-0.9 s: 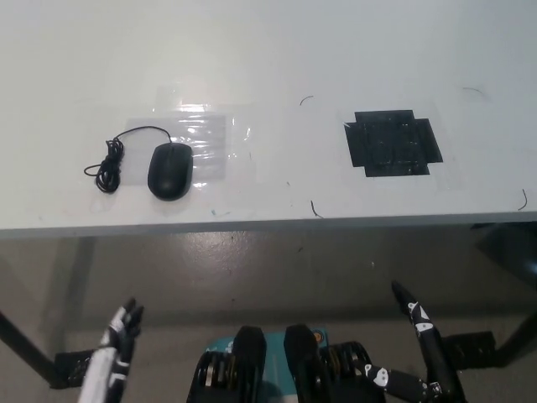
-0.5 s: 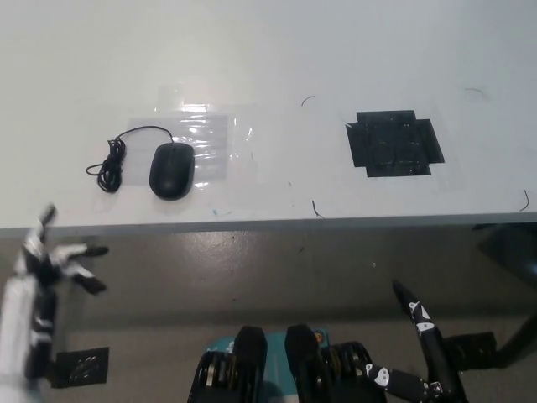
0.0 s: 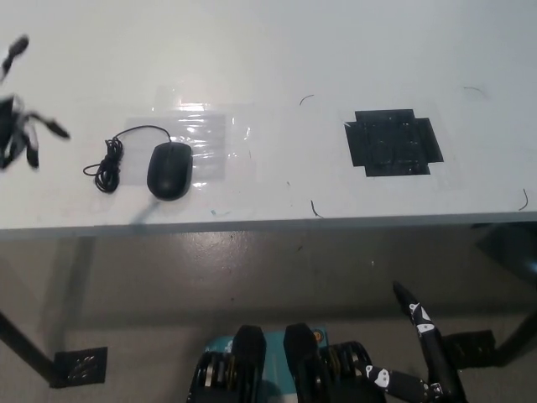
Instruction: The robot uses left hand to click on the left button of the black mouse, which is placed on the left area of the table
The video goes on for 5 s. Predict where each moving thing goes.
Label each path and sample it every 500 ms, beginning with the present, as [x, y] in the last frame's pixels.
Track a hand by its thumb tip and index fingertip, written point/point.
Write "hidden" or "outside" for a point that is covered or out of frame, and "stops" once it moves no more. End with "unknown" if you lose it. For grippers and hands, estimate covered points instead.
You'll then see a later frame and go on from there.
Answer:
left robot hand: [25, 38]/[68, 136] [113, 34]/[131, 84] [162, 37]/[157, 66] [152, 37]/[136, 81] [175, 72]/[152, 114] [187, 105]/[159, 144] [184, 117]/[154, 154] [190, 118]/[159, 153] [196, 70]/[172, 105] [187, 37]/[190, 65] [178, 238]/[200, 262]
right robot hand: [356, 365]/[395, 283] [357, 366]/[397, 284] [361, 361]/[402, 280] [365, 346]/[408, 268] [366, 342]/[409, 264] [366, 341]/[410, 262] [367, 340]/[410, 261] [367, 340]/[409, 262] [369, 342]/[410, 264] [372, 352]/[413, 276] [374, 368]/[413, 292]

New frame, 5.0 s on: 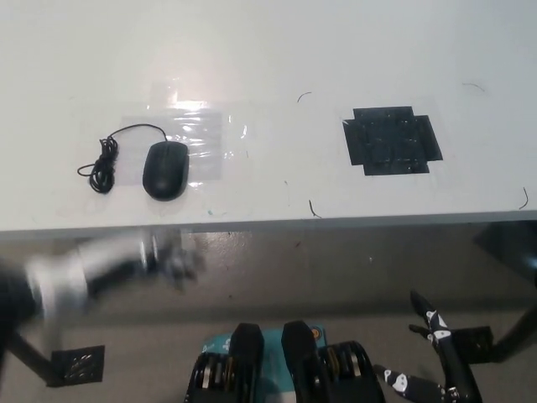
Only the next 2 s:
left robot hand: [178, 238]/[200, 262] outside [206, 366]/[211, 378] [188, 348]/[194, 359] [185, 337]/[190, 346]
right robot hand: [374, 368]/[413, 292] [374, 399]/[414, 323] [369, 401]/[409, 330] [368, 401]/[406, 327] [366, 395]/[405, 319]

